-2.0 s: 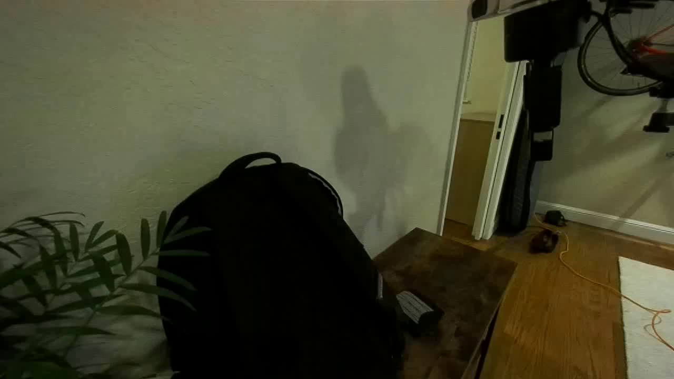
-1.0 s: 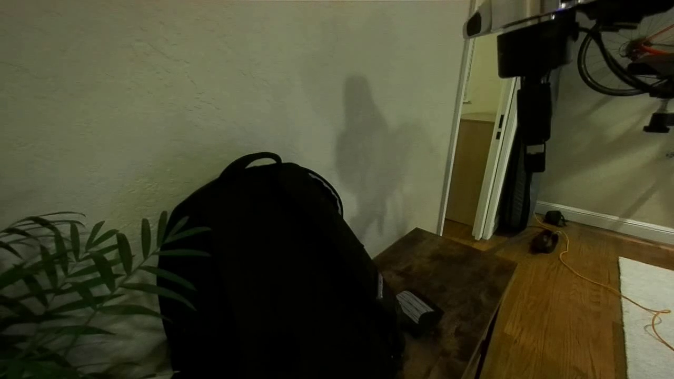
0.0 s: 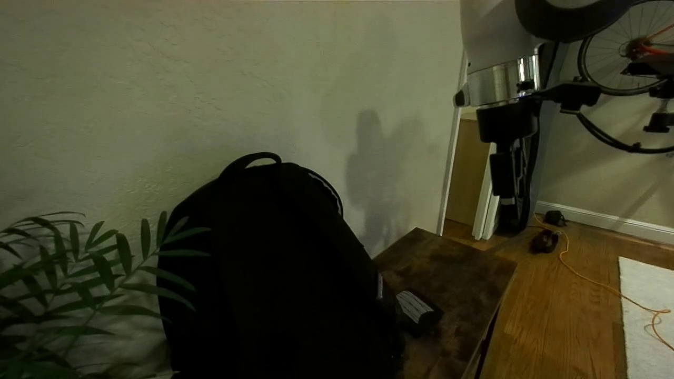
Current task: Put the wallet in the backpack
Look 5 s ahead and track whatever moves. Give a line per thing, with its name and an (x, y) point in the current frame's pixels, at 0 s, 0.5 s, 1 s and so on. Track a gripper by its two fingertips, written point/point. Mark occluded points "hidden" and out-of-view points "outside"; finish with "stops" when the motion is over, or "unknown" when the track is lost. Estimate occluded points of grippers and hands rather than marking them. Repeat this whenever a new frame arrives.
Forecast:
gripper: (516, 197)/(509, 217) (509, 203)/(503, 221) (485, 225)/(476, 241) (478, 249)/(470, 266) (477, 248)/(469, 265) (472, 254)/(463, 271) (453, 263)/(442, 280) (451, 264)/(441, 282) (449, 275)/(438, 292) (440, 280)/(427, 293) (433, 284)/(418, 295)

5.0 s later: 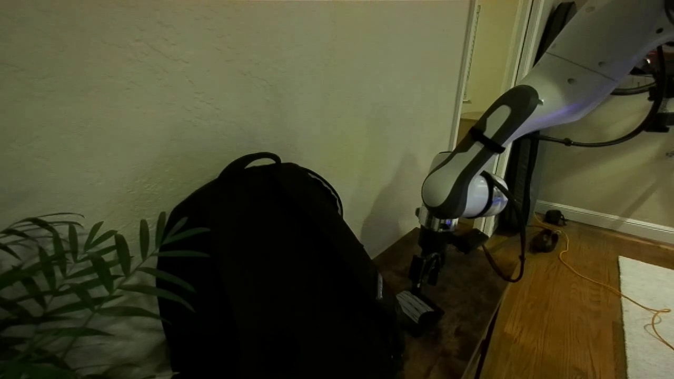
black and gray striped wallet: (419, 312) (419, 312) (419, 312) (419, 312) (418, 309) (417, 303) (415, 284) (416, 275) (417, 276) (419, 277) (423, 281)
gripper: (433, 284)/(418, 295) (430, 291)/(415, 301) (423, 297)/(408, 307) (425, 303)/(413, 311) (422, 306)/(415, 310) (419, 302)/(417, 303) (420, 275)/(419, 276) (418, 255)/(417, 257) (416, 255)/(415, 258) (422, 264)/(420, 272) (432, 267)/(426, 289)

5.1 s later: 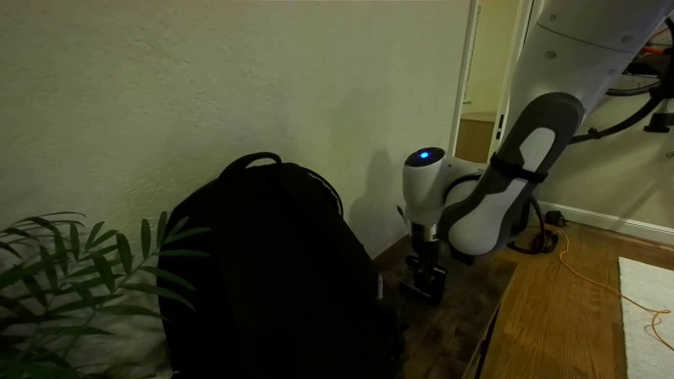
black and gray striped wallet: (423, 281) (417, 287) (412, 305) (412, 305) (412, 305) (412, 305) (412, 305) (412, 305) (412, 301) stops
gripper: (432, 266)/(425, 289) (425, 263)/(414, 287) (426, 263)/(414, 286) (429, 267)/(416, 290) (431, 279)/(415, 304) (420, 282)/(404, 307) (416, 286)/(401, 312) (413, 291)/(400, 313) (409, 298)/(403, 308) (406, 303)/(405, 304) (411, 292)/(410, 293)

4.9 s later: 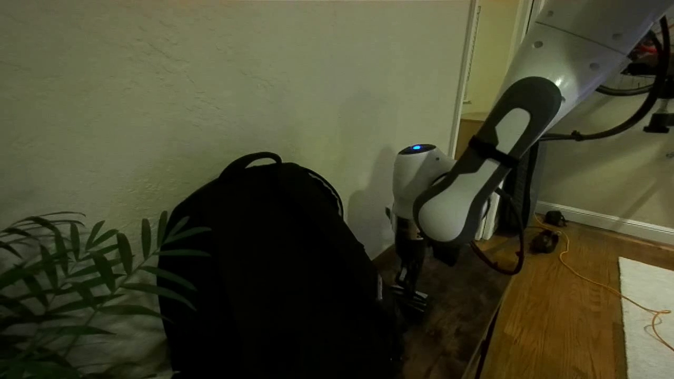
black and gray striped wallet: (409, 300) (416, 294) (421, 289) stops
gripper: (410, 294)/(409, 295) (423, 282)/(422, 282) (428, 280)/(427, 280) (428, 281)/(428, 282) (427, 273)/(426, 273) (429, 269)/(429, 270) (434, 269)/(432, 274) (437, 266)/(433, 277) (439, 262)/(436, 276) (437, 258)/(433, 273) (432, 247)/(424, 260)

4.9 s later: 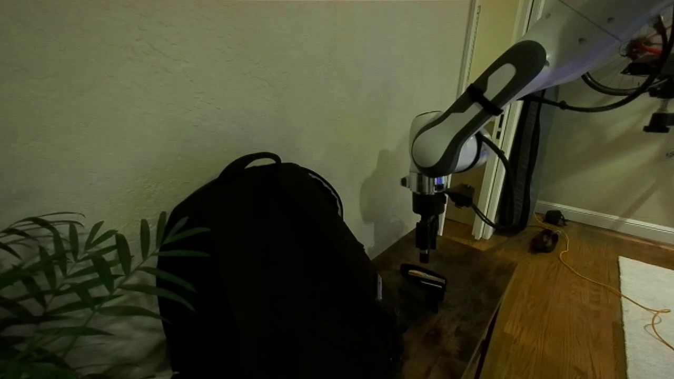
black and gray striped wallet: (423, 286) (423, 286) (423, 286) (423, 286) (423, 286) (423, 286) (423, 286) (423, 286) (423, 286) (425, 286) (424, 267)
gripper: (432, 249)/(426, 262) (433, 251)/(423, 264) (431, 264)/(420, 281) (432, 267)/(421, 286) (437, 271)/(427, 291) (437, 272)/(427, 293) (431, 276)/(421, 296) (424, 280)/(417, 295) (423, 282)/(421, 286) (427, 285)/(425, 289) (425, 265)/(424, 269)

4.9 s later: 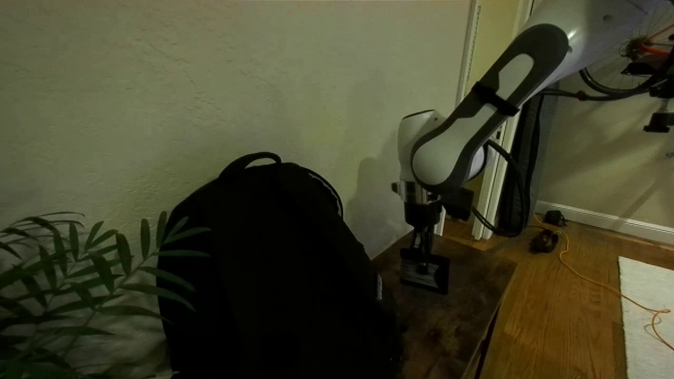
black and gray striped wallet: (424, 271) (421, 247) (410, 219) (395, 199) (378, 195) (360, 192) (346, 190) (331, 187) (318, 187) (312, 200) (304, 215)
black backpack: (274, 282) (274, 282) (274, 282) (274, 282) (274, 282) (274, 282) (271, 282) (269, 283) (266, 283) (262, 286) (252, 291)
gripper: (425, 269)/(424, 273) (422, 245)/(421, 249) (409, 213)/(408, 216) (398, 194)/(397, 197) (380, 194)/(380, 197) (358, 191)/(358, 194) (343, 187)/(344, 192) (324, 184)/(326, 189) (311, 190)/(314, 195) (308, 211)/(310, 215) (295, 230)/(300, 239)

